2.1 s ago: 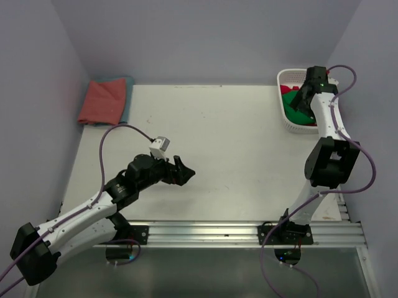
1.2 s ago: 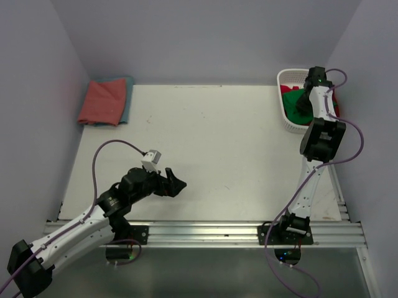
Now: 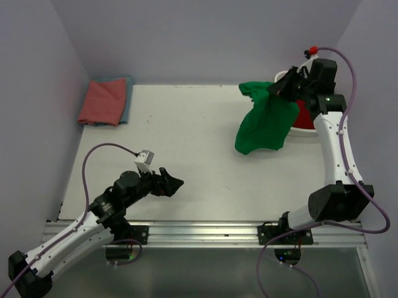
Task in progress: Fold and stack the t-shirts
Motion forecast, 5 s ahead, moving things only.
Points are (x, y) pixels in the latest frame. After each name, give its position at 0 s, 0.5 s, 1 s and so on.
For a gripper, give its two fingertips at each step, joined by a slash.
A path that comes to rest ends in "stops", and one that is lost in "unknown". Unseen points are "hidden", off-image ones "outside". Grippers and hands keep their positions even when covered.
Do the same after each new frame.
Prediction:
green t-shirt: (267, 119) (265, 138) (262, 158) (260, 173) (260, 173) (260, 173) (242, 165) (191, 138) (189, 144) (226, 153) (223, 179)
robot's left gripper: (167, 177)/(183, 181) (157, 178)/(174, 179) (161, 182)/(178, 182) (191, 169)/(207, 171) (228, 154)/(241, 160) (242, 165)/(246, 169) (230, 148)/(230, 148) (191, 94)/(191, 94) (210, 74)/(210, 74) (216, 154)/(216, 154) (197, 188)/(197, 188)
robot's right gripper: (269, 89)/(269, 89) (225, 136)/(225, 136) (266, 147)/(266, 147) (267, 153)/(283, 158) (269, 155)/(281, 159) (269, 156)/(279, 160) (268, 156)/(278, 160) (258, 152)/(268, 155) (256, 154)/(266, 157) (261, 152)/(273, 155) (241, 151)/(253, 153)

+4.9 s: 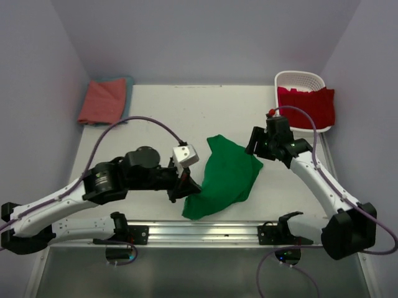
green t-shirt: (224, 178) (218, 185) (218, 185) (215, 185) (211, 184) (203, 179) (186, 154) (202, 181) (205, 194) stops
robot's left gripper: (202, 190)/(202, 190) (200, 196)/(200, 196) (193, 194)/(193, 194) (186, 192)/(186, 192) (183, 193)/(183, 193) (169, 176)/(169, 176) (124, 136)/(124, 136) (157, 194)/(157, 194) (158, 192)/(179, 199) (148, 144)/(171, 146) (163, 136)/(181, 139)
robot's right gripper: (246, 150)/(258, 153) (208, 145)/(219, 143) (207, 149)/(216, 147) (212, 147)/(216, 146) (216, 146)/(216, 146) (229, 124)/(229, 124) (264, 127)/(264, 127) (262, 173)/(262, 173) (250, 189)/(267, 186) (250, 168)/(262, 167) (250, 162)/(261, 161)

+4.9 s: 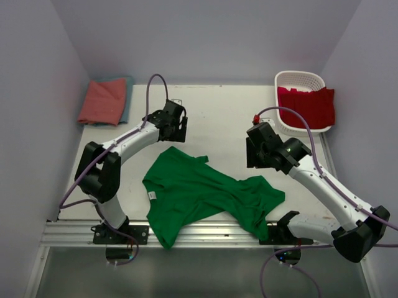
green t-shirt: (205, 195) (205, 195) (204, 191) (200, 182) (200, 185) (200, 188) (197, 190) (198, 193) (200, 187) (201, 185) (204, 183)
robot's left gripper: (162, 136)/(180, 139) (172, 149)/(180, 150) (174, 141)/(174, 141) (170, 114)/(170, 114) (167, 130)/(167, 130) (162, 133)/(162, 133) (161, 139)/(161, 139) (157, 142)/(157, 142) (157, 118)/(157, 118) (156, 128)/(156, 128) (154, 132)/(154, 132)
robot's right gripper: (250, 162)/(261, 161) (255, 163)/(264, 163) (261, 163)/(264, 164) (242, 158)/(251, 159) (227, 151)/(237, 151) (228, 174)/(237, 173) (226, 189)/(226, 189) (232, 177)/(232, 177) (235, 137)/(241, 137) (236, 180)/(245, 179) (244, 165)/(252, 166)

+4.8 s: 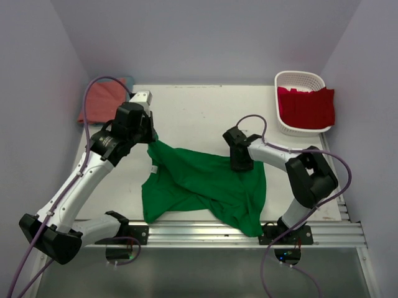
green t-shirt: (203, 184) (208, 182) (208, 182) (207, 181) (190, 141) (157, 229) (205, 230) (204, 218) (201, 201) (200, 178) (199, 162)
robot's left gripper: (154, 131)/(154, 131) (153, 135)/(153, 135) (152, 136)/(152, 136) (147, 135)/(147, 135) (125, 114)/(125, 114) (11, 240)/(11, 240) (119, 133)/(119, 133) (139, 140)/(139, 140) (141, 132)/(141, 132) (140, 116)/(140, 116) (133, 91)/(152, 89)
robot's right gripper: (237, 169)/(245, 169) (255, 157)/(263, 159) (259, 156)/(266, 158) (262, 150)/(262, 150) (285, 112)/(285, 112) (337, 200)/(337, 200) (287, 143)/(287, 143) (273, 152)/(273, 152) (267, 136)/(267, 136) (263, 121)/(263, 121) (261, 106)/(265, 107)

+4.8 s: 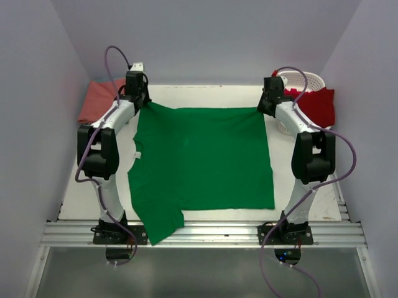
green t-shirt: (199, 163) (198, 160) (198, 157) (198, 157) (198, 157) (198, 157) (198, 157) (198, 157) (198, 156) (198, 156) (198, 153)
robot's left gripper: (144, 97)/(144, 97) (128, 103)/(148, 100) (140, 153)/(160, 150) (162, 184)/(181, 190) (152, 212)/(165, 220) (152, 226)/(163, 236) (157, 228)/(163, 235) (161, 228)/(161, 228) (167, 221)/(167, 221) (164, 219)/(164, 219) (165, 205)/(165, 205)
robot's right gripper: (263, 110)/(263, 110) (253, 111)/(271, 116) (254, 139)/(273, 143) (250, 154)/(269, 157) (253, 154)/(272, 158) (257, 169)/(275, 174) (259, 166)/(275, 171) (263, 177)/(275, 182) (266, 191)/(274, 196) (267, 200)/(270, 201) (270, 190)/(270, 190)

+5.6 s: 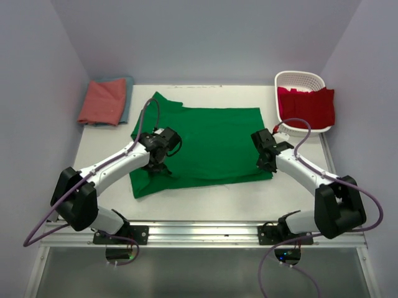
green t-shirt: (199, 146) (199, 142) (199, 139) (200, 138) (200, 138) (200, 138) (200, 138) (200, 137) (200, 137) (202, 138) (204, 139)
robot's left gripper: (148, 169)/(148, 169) (146, 156)/(146, 156) (146, 142)/(146, 142) (135, 133)/(155, 138) (140, 144)/(153, 145) (155, 159)/(157, 159) (147, 171)/(148, 171) (142, 166)/(144, 165) (135, 156)/(135, 156) (142, 150)/(142, 150) (156, 163)/(156, 163)
robot's right gripper: (266, 167)/(266, 167) (268, 157)/(268, 157) (269, 150)/(269, 150) (262, 145)/(273, 150) (270, 148)/(270, 148) (256, 162)/(256, 162) (257, 161)/(257, 161) (258, 160)/(258, 160) (259, 161)/(259, 161) (261, 165)/(261, 165) (260, 165)/(260, 165)

